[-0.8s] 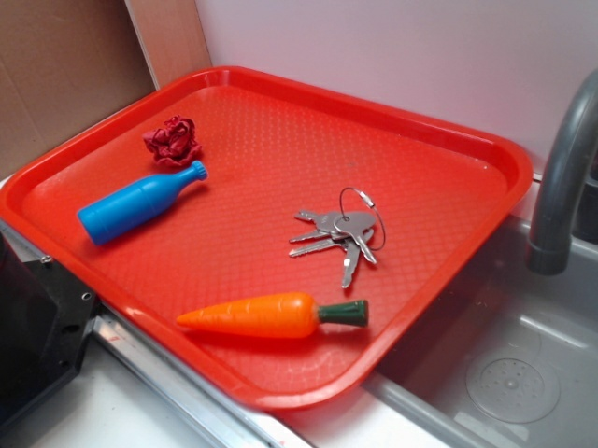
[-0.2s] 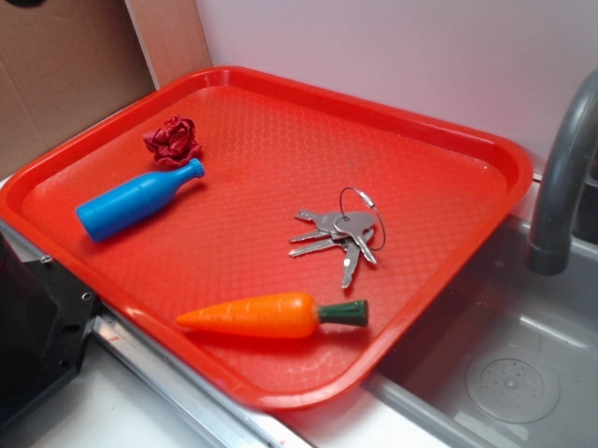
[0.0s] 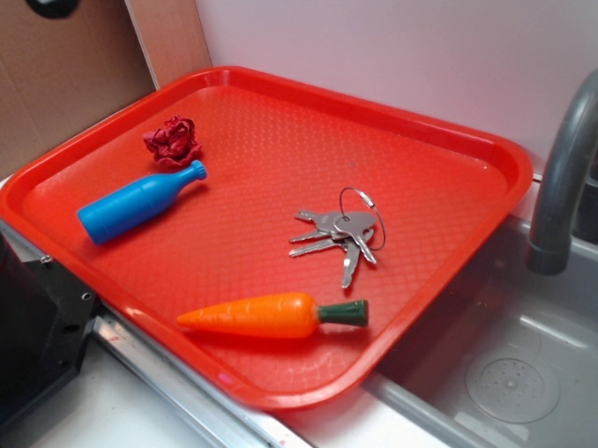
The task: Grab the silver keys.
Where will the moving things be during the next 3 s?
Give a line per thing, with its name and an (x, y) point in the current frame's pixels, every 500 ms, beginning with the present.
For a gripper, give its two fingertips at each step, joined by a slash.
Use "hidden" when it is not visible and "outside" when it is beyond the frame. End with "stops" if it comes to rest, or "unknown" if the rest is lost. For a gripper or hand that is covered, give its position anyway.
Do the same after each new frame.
silver keys on wire ring: (340, 233) (340, 233) (340, 233) (340, 233) (340, 233) (335, 232) (327, 200)
robot's right gripper: outside/(91, 15) (236, 47)/(204, 76) (340, 111)/(287, 143) (397, 186)/(339, 216) (381, 220)/(346, 241) (372, 228)/(357, 238) (341, 183)/(332, 192)

